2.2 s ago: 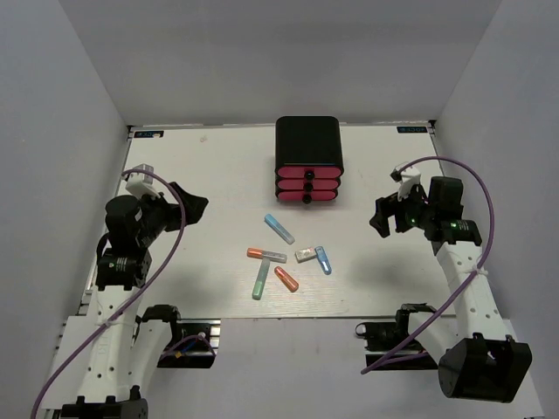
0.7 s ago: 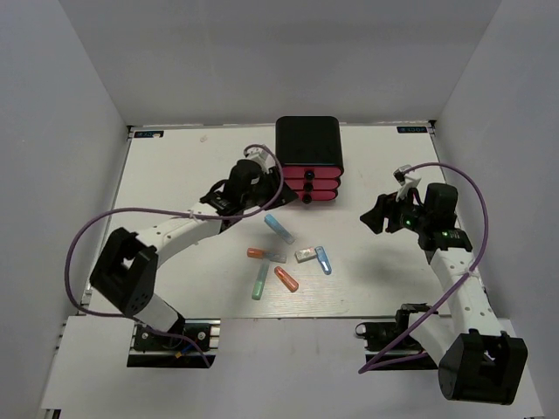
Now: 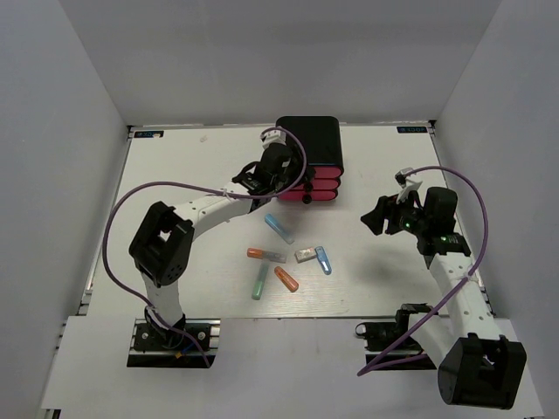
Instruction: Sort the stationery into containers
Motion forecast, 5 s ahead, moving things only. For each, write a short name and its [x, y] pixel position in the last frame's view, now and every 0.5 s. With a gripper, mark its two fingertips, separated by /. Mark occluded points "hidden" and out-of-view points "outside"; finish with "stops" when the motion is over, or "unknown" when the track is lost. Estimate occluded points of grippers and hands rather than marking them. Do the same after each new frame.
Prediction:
pink top drawer: [309, 157] [309, 161] [309, 170] [308, 180] stops
short blue correction tape: [323, 260] [323, 260] [323, 260] [323, 260] [323, 260] hidden hidden hidden hidden [322, 249] [323, 219]
robot's left gripper: [300, 175]/[313, 170] [306, 175]/[313, 172] [303, 198]/[311, 196] [296, 205]/[313, 201] [289, 204]/[307, 201] [264, 217]/[282, 214] [244, 236]/[262, 230] [249, 238]/[267, 232] [270, 221]/[289, 216] [278, 213]/[297, 208] [282, 206]/[301, 200]
robot's right gripper: [362, 217]/[377, 212] [362, 219]/[377, 213] [359, 224]/[373, 217] [348, 241]/[359, 228] [338, 262]/[346, 247] [328, 271]/[336, 256] [317, 266]/[328, 251] [318, 261]/[322, 255] [322, 260]/[326, 254] [322, 254]/[326, 247] [321, 220]/[325, 213]

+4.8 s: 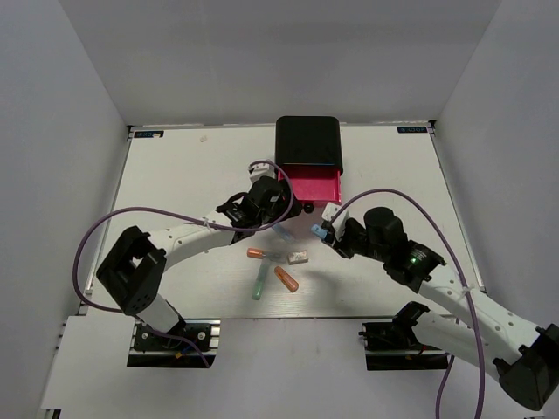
short blue correction tape: [324, 235] [323, 196] [319, 178] [314, 177] [310, 184] stops
short orange correction tape: [286, 278] [286, 278] [286, 278] [286, 278] [286, 278] [286, 278] [286, 278] [286, 278] [286, 278] [284, 277] [287, 220]
robot's left gripper: [281, 210]/[300, 205] [281, 204]/[301, 199] [280, 200]/[300, 194] [278, 202]/[298, 196] [275, 207]/[295, 201] [270, 209]/[288, 203] [240, 249]/[255, 242] [229, 261]/[244, 252] [225, 262]/[240, 252] [224, 266]/[239, 256] [232, 262]/[247, 252]
robot's right gripper: [322, 238]/[326, 231] [321, 194]/[326, 187] [315, 181]/[320, 174] [310, 179]/[315, 172] [310, 180]/[318, 169] [313, 182]/[315, 179] [308, 272]/[307, 257] [296, 297]/[297, 280] [281, 290]/[286, 274] [282, 284]/[284, 277] [286, 221]/[289, 213]

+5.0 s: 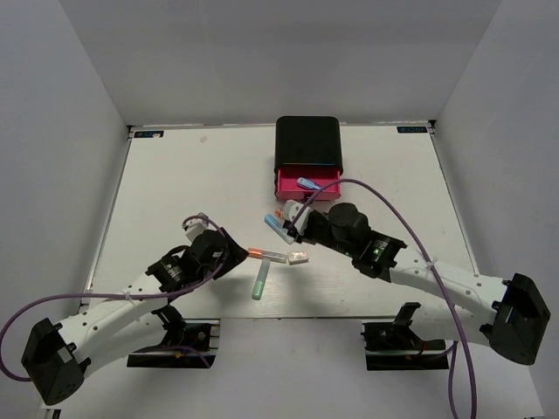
pink top drawer: [308, 176] [308, 176] [308, 177] [309, 177] [309, 178] [312, 173] [312, 166] [313, 160] stops
short orange correction tape: [286, 220] [305, 174] [312, 172] [314, 175] [316, 177] [316, 171] hidden hidden hidden hidden hidden
robot's left gripper: [232, 262]/[247, 252] [244, 251]/[259, 243] [257, 234]/[272, 229] [275, 223]/[287, 220] [297, 210]/[306, 207] [298, 201]/[309, 197] [297, 193]/[309, 188] [295, 186]/[308, 178] [290, 183]/[305, 172] [287, 189]/[300, 180] [258, 202]/[277, 193]
robot's right gripper: [286, 221]/[289, 213] [307, 172]/[312, 165] [308, 177]/[314, 168] [317, 167]/[318, 166] [342, 179]/[342, 179] [351, 185]/[351, 185] [355, 188]/[355, 188] [357, 193]/[357, 193] [350, 202]/[362, 193] [343, 218]/[354, 208] [325, 223]/[334, 219]

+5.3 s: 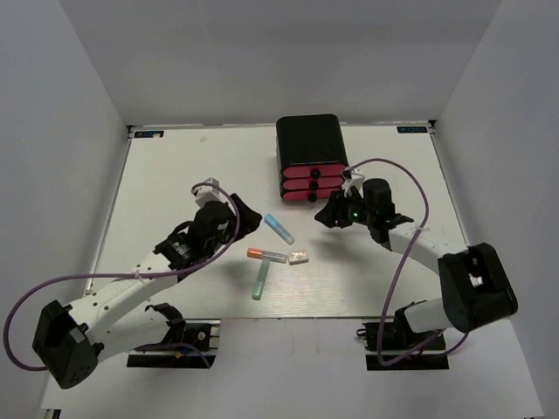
pink middle drawer: [312, 168] [312, 168] [312, 170] [314, 178] [316, 183] stops
blue-capped highlighter: [279, 229] [279, 229] [279, 229] [279, 229] [279, 229] [279, 229] [279, 229] [269, 237] [265, 227] [291, 191] [309, 172]
orange-capped highlighter: [266, 255] [266, 255] [266, 255] [266, 255] [266, 255] [266, 255] [266, 255] [263, 260] [255, 266] stops
green highlighter: [261, 279] [261, 279] [261, 279] [261, 279] [261, 279] [261, 279] [261, 279] [257, 285] [251, 294] stops
robot's left gripper: [241, 224]/[259, 215] [236, 232]/[255, 223] [236, 234]/[255, 225] [247, 240]/[266, 231] [263, 225]/[282, 217] [268, 225]/[285, 217] [268, 228]/[285, 221] [258, 241]/[270, 236] [258, 234]/[265, 233] [291, 179]/[298, 181] [310, 169]/[315, 175]
robot's right gripper: [315, 216]/[325, 214] [308, 188]/[319, 189] [310, 188]/[317, 188] [314, 199]/[321, 200] [317, 207]/[324, 207] [315, 211]/[334, 210] [321, 219]/[341, 215] [324, 225]/[343, 217] [330, 225]/[333, 222] [333, 227]/[333, 227] [339, 228]/[339, 228]

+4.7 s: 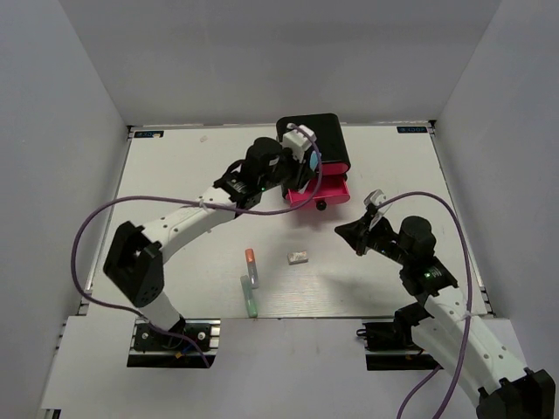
blue-capped highlighter: [308, 172] [310, 173] [308, 177] [306, 183] [305, 184] [304, 184] [304, 184] [304, 184] [305, 184] stops
robot's left gripper: [307, 167]/[313, 172] [310, 169]/[315, 175] [309, 168]/[317, 176] [309, 160]/[318, 168] [306, 160]/[309, 163] [298, 176]/[300, 177] [296, 179]/[299, 181] [294, 181]/[297, 183] [295, 182]/[299, 184] [295, 180]/[302, 184] [296, 180]/[303, 184]
robot's right gripper: [336, 228]/[336, 228] [339, 232]/[339, 231] [337, 234]/[340, 231] [333, 238]/[337, 233] stops

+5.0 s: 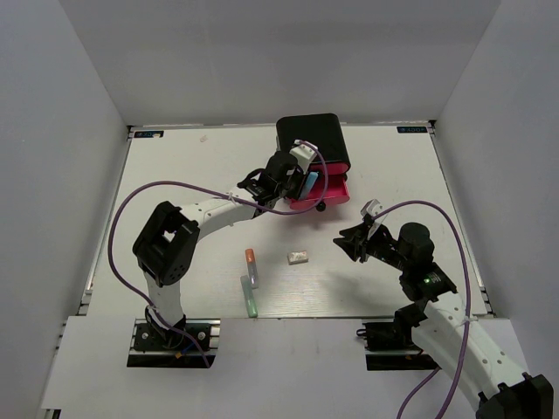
blue-capped highlighter: [308, 186] [318, 193] [318, 196] [318, 196] [318, 196] [318, 196] [318, 196] hidden hidden [318, 196] [318, 196]
orange-capped highlighter: [252, 268] [252, 268] [252, 268] [252, 268] [252, 268] [252, 268] [259, 261] [272, 229] [292, 192] [317, 183] [313, 188]
robot's left gripper: [296, 180]/[303, 184] [297, 182]/[304, 186] [287, 167]/[298, 172] [222, 227]/[244, 221] [200, 251]/[221, 240] [194, 260]/[216, 248] [201, 271]/[224, 258] [218, 281]/[243, 272] [225, 284]/[250, 276] [232, 289]/[258, 281] [233, 294]/[259, 286]
robot's right gripper: [334, 238]/[339, 232] [334, 238]/[339, 231] [329, 245]/[333, 238] [275, 248]/[278, 240] [251, 271]/[264, 258] [243, 269]/[259, 256] [259, 260]/[263, 256] [270, 234]/[274, 229] [286, 194]/[288, 186] [313, 188]/[313, 180] [314, 196]/[313, 180]

